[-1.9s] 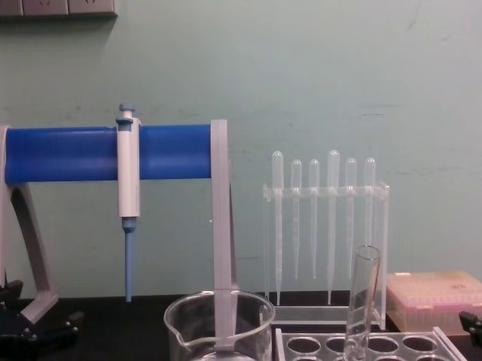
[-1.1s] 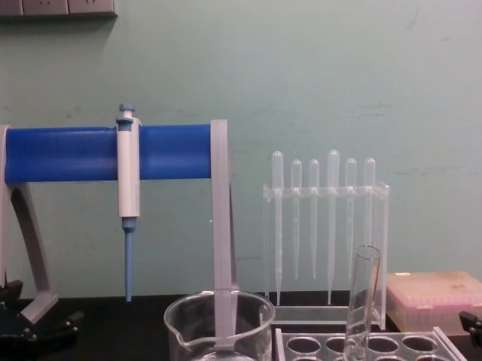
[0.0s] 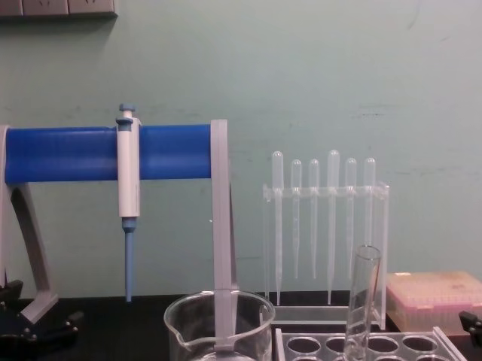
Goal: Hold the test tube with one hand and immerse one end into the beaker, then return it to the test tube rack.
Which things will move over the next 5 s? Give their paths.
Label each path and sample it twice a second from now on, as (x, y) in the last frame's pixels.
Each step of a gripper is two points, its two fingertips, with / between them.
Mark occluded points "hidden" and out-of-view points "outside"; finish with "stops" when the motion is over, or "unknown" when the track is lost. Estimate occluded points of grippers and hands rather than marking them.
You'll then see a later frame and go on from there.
robot's right gripper: (468, 321)/outside (471, 290)/outside (480, 260)/outside (477, 328)/outside (428, 345)/(459, 287) (370, 329)/(407, 279) (351, 320)/(391, 276) (336, 320)/(377, 274) (330, 321)/(370, 275) (339, 310)/(362, 282) (349, 301)/(360, 289)

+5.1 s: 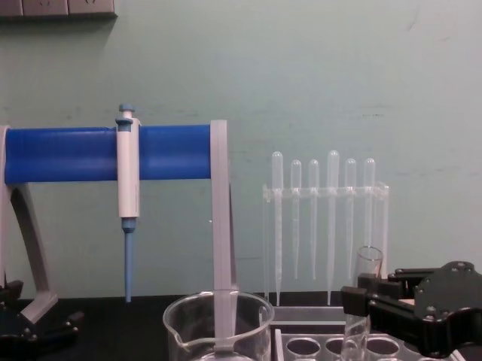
glass test tube: (355, 338) (360, 320) (352, 255) (352, 211) (350, 199) stops
robot's right gripper: (349, 301)/(360, 289) (354, 278)/(364, 267) (347, 205)/(356, 198) (347, 157)/(355, 152) (345, 144)/(353, 140) stops

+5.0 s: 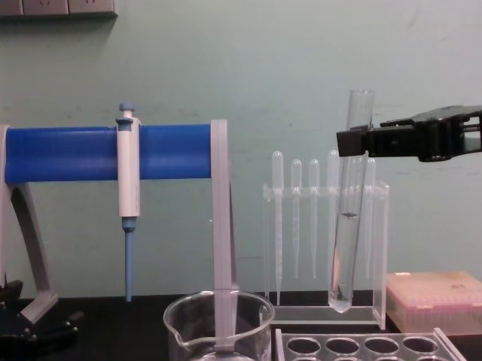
glass test tube: (351, 202) (351, 202) (351, 202) (351, 202) (351, 202) (351, 202) (351, 202) (349, 200) (340, 191) (332, 183) (308, 174)
robot's right gripper: (346, 147)/(354, 142) (346, 147)/(354, 142) (346, 147)/(354, 142) (346, 147)/(354, 142) (346, 147)/(354, 142) (346, 147)/(354, 142) (346, 147)/(354, 142) (346, 147)/(354, 142) (346, 147)/(354, 142) (346, 147)/(354, 142) (305, 114)/(314, 110)

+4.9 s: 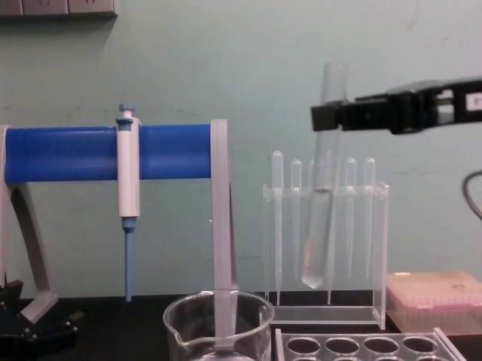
glass test tube: (325, 176) (242, 167) (224, 208) (228, 243) (231, 279) (234, 314) stops
robot's right gripper: (320, 122)/(329, 117) (234, 109)/(245, 106) (215, 157)/(227, 151) (211, 212)/(223, 204) (215, 253)/(227, 244) (222, 273)/(234, 264) (223, 278)/(235, 269) stops

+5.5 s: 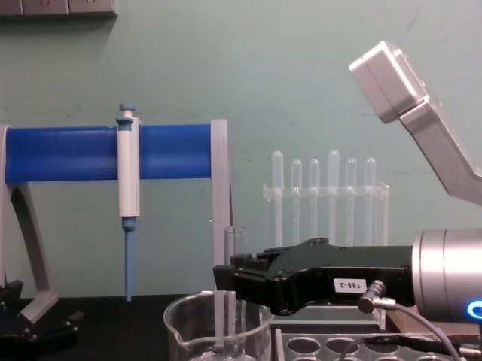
glass test tube: (235, 317) (235, 317) (235, 317) (235, 317) (235, 317) (235, 317) (235, 317) (235, 317) (235, 317) (235, 316) (238, 294)
robot's right gripper: (223, 278)/(234, 268) (223, 278)/(234, 268) (223, 278)/(234, 268) (223, 278)/(234, 268) (223, 278)/(234, 268) (223, 278)/(234, 268) (223, 278)/(234, 268) (223, 278)/(234, 268) (223, 278)/(234, 268) (223, 278)/(234, 268) (220, 260)/(232, 251)

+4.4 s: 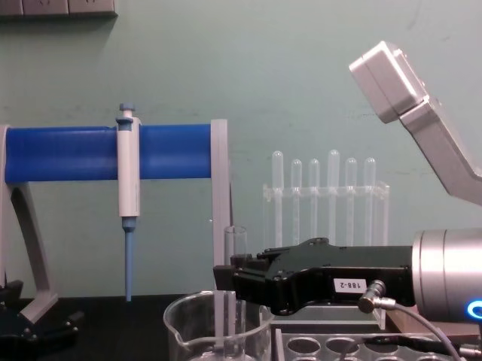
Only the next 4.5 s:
glass test tube: (235, 317) (233, 312) (258, 220) (304, 147) (369, 211) (374, 250) (366, 280) (359, 306) (363, 326) (368, 333)
robot's right gripper: (223, 278)/(234, 268) (221, 274)/(233, 265) (224, 168)/(236, 161) (301, 88)/(312, 83) (379, 159)/(388, 152) (369, 201)/(378, 193) (360, 228)/(370, 220) (351, 264)/(360, 255) (349, 275)/(359, 266) (338, 281)/(364, 256)

